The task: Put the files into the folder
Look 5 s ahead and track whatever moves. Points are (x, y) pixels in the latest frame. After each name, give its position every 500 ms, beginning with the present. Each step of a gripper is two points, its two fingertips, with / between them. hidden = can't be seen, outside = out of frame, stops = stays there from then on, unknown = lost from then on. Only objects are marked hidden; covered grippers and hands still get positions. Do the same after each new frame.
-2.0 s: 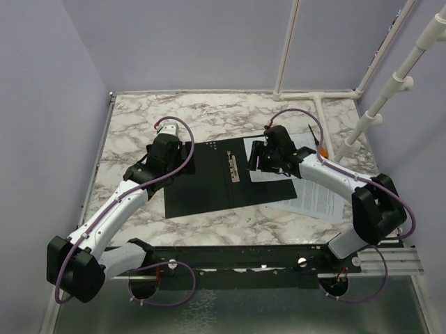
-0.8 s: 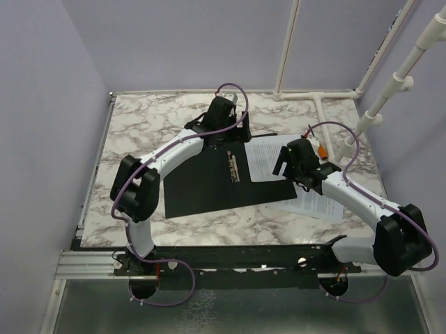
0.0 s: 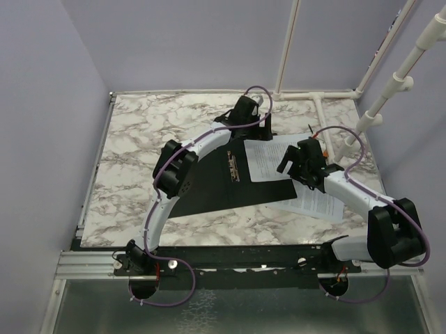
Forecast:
robot's left gripper: (252, 136)/(271, 138) (250, 144)/(269, 146) (249, 147)/(267, 149) (245, 153)/(264, 155) (246, 155)/(265, 157) (259, 134)/(279, 136) (257, 147)/(276, 150) (257, 148)/(275, 151) (256, 149)/(275, 153) (256, 152)/(274, 155) (256, 154)/(274, 157)
robot's right gripper: (279, 168)/(299, 177) (268, 171)/(285, 181) (264, 165)/(279, 177) (266, 166)/(280, 179) (273, 176)/(287, 190) (275, 177)/(289, 192) (276, 173)/(287, 189) (276, 166)/(284, 183) (275, 162)/(283, 178) (276, 163)/(281, 174) (281, 171)/(282, 174)

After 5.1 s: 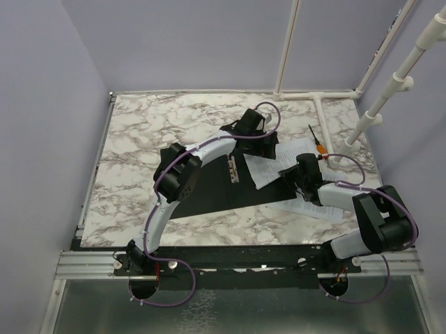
white sheet with widely spaced text: (283, 162) (284, 160) (282, 147) (262, 139) (240, 143) (227, 151) (224, 152) (223, 151) (226, 147) (236, 150) (242, 153)
robot's left gripper: (256, 154)/(275, 157) (255, 131)/(275, 136) (228, 136)/(251, 140) (200, 140)/(220, 137) (201, 142)/(214, 140) (210, 144)/(215, 144) (212, 145)/(212, 145) (210, 143)/(210, 143) (217, 147)/(217, 147) (219, 151)/(219, 151) (222, 152)/(222, 152)
robot's right gripper: (281, 172)/(282, 174) (283, 168)/(284, 169) (283, 156)/(285, 157) (269, 150)/(270, 150) (254, 156)/(254, 156) (250, 161)/(250, 160) (249, 159)/(249, 158) (251, 165)/(252, 155) (254, 168)/(255, 157) (263, 174)/(258, 157) (272, 180)/(266, 163)

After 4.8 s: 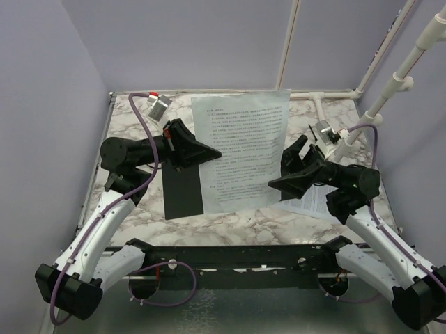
white sheet with widely spaced text: (240, 152) (245, 154) (246, 152) (246, 147) (249, 142) (257, 151) (261, 153) (260, 155) (257, 159) stops
robot's left gripper: (221, 152)/(221, 152) (223, 152)/(223, 152) (223, 152)/(223, 152) (223, 146)/(224, 149) (202, 138)/(217, 141) (192, 155)/(213, 153) (194, 177)/(215, 172) (193, 182)/(214, 175) stops
robot's right gripper: (269, 181)/(263, 162) (270, 173)/(268, 164) (262, 165)/(261, 162) (261, 155)/(261, 155) (258, 146)/(258, 146) (261, 154)/(261, 154) (265, 153)/(266, 153) (265, 153)/(265, 153) (262, 155)/(262, 155) stops

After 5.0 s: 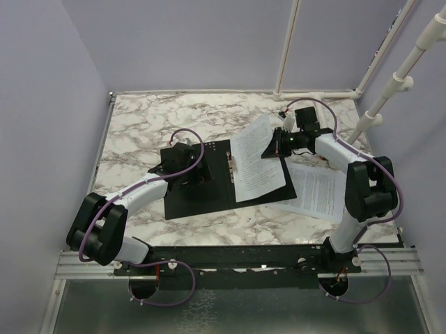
robot's left gripper: (194, 182)/(214, 176) (194, 185)/(214, 178) (194, 185)/(214, 178) (194, 185)/(214, 178) (194, 184)/(214, 177) (194, 184)/(214, 178) (194, 184)/(214, 177) (189, 176)/(211, 171) (182, 172)/(205, 168) stops
robot's right gripper: (262, 157)/(262, 157) (261, 160)/(261, 160) (262, 161)/(264, 161) (263, 160)/(269, 161) (265, 159)/(276, 160) (269, 156)/(286, 157) (271, 147)/(293, 149) (267, 146)/(287, 149) (265, 150)/(285, 152) (262, 151)/(282, 154) (259, 150)/(278, 154)

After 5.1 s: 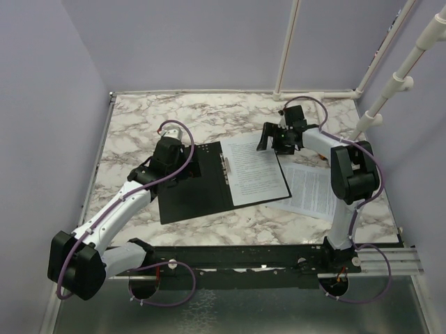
black folder: (220, 177) (200, 184) stops
white sheet with widely spaced text: (254, 168) (236, 175) stops
white sheet with dense text: (306, 190) (306, 190) (306, 190) (306, 190) (306, 190) (306, 190) (306, 190) (306, 189) (306, 186) (309, 192) (320, 193)
robot's left gripper: (179, 171)/(202, 168) (179, 170)/(202, 168) (183, 171)/(206, 168) (218, 161)/(239, 161) (264, 157)/(285, 160) (282, 158)/(302, 162) (282, 164)/(300, 170) (282, 165)/(300, 172) (281, 171)/(298, 178) (280, 176)/(297, 184) (282, 178)/(299, 187)
robot's right gripper: (257, 150)/(275, 154) (241, 155)/(259, 159) (256, 157)/(276, 160) (278, 171)/(300, 180) (287, 192)/(307, 205) (286, 201)/(303, 217) (286, 194)/(299, 213) (291, 190)/(299, 210) (296, 189)/(301, 206) (308, 202)/(309, 205) (321, 198)/(321, 198)

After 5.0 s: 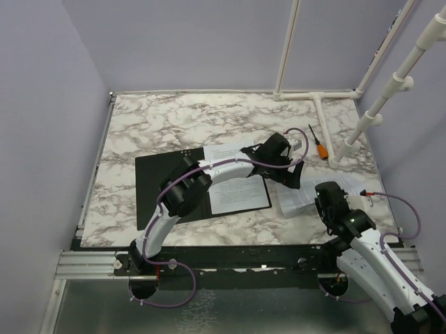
white sheet with dense text: (320, 193) (308, 179) (284, 165) (259, 151) (240, 151) (233, 150) (231, 147) (223, 155) (230, 165) (240, 166) (252, 164)
robot's left gripper: (282, 179)/(299, 187) (267, 145)/(288, 151) (228, 145)/(250, 146) (206, 143)/(226, 142) (213, 144)/(222, 144) (220, 145)/(220, 146) (219, 149)/(219, 149) (218, 153)/(218, 153) (221, 169)/(221, 169) (224, 170)/(224, 170) (228, 164)/(228, 164)
robot's right gripper: (321, 198)/(321, 198) (323, 177)/(323, 177) (294, 157)/(294, 157) (268, 152)/(268, 152) (257, 157)/(257, 157) (254, 154)/(254, 154) (254, 153)/(255, 150) (257, 163)/(260, 150) (266, 177)/(259, 157) (279, 194)/(266, 168) (282, 195)/(278, 183)

